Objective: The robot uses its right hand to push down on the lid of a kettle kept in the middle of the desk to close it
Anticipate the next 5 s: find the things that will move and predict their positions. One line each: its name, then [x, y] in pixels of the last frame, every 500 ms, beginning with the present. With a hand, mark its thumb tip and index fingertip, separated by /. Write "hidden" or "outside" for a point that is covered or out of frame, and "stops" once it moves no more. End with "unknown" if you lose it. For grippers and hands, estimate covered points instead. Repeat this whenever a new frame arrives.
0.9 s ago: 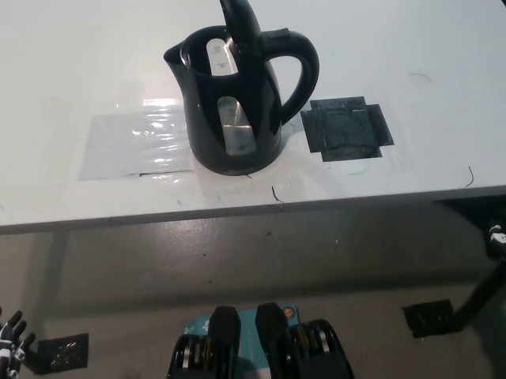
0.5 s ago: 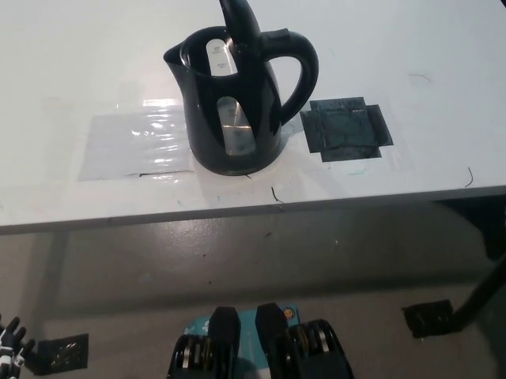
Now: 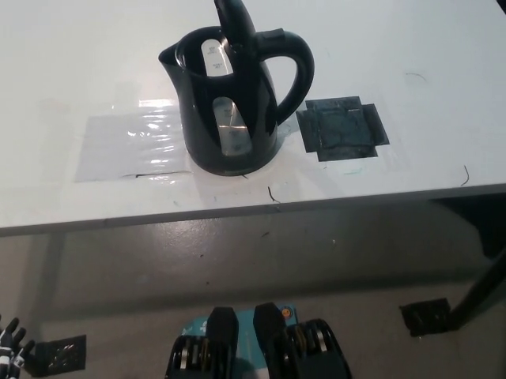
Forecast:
black kettle lid: [236, 19] [238, 18] [241, 18] [242, 18] [240, 18] [239, 18] [236, 21] [227, 32] [219, 44] stops
left robot hand: [32, 342]/[17, 320] [26, 342]/[15, 328] [28, 355]/[17, 342] [34, 368]/[20, 356] [31, 372]/[20, 362] [27, 373]/[19, 363] [30, 371]/[20, 362] [33, 369]/[16, 359] [33, 362]/[10, 356] [34, 356]/[11, 353] [35, 357]/[11, 351]
right robot hand: outside outside outside outside outside outside outside [171, 0]/[210, 0] [169, 6]/[207, 0] [168, 14]/[207, 0] [213, 7]/[260, 0]

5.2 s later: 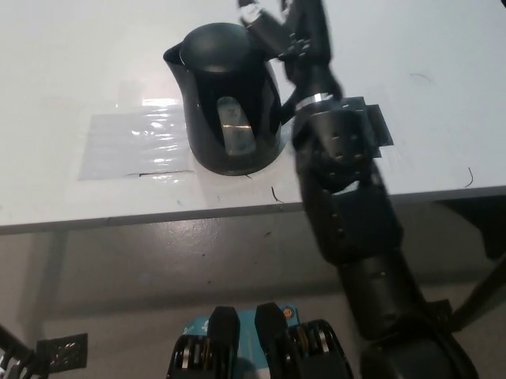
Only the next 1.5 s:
left robot hand: [35, 357]/[11, 351] [34, 355]/[12, 348] [34, 356]/[11, 349] [30, 351]/[18, 341]
right robot hand: [243, 0]/[293, 0] [368, 0]/[425, 0] [460, 153]/[493, 110] [491, 234]/[503, 208]

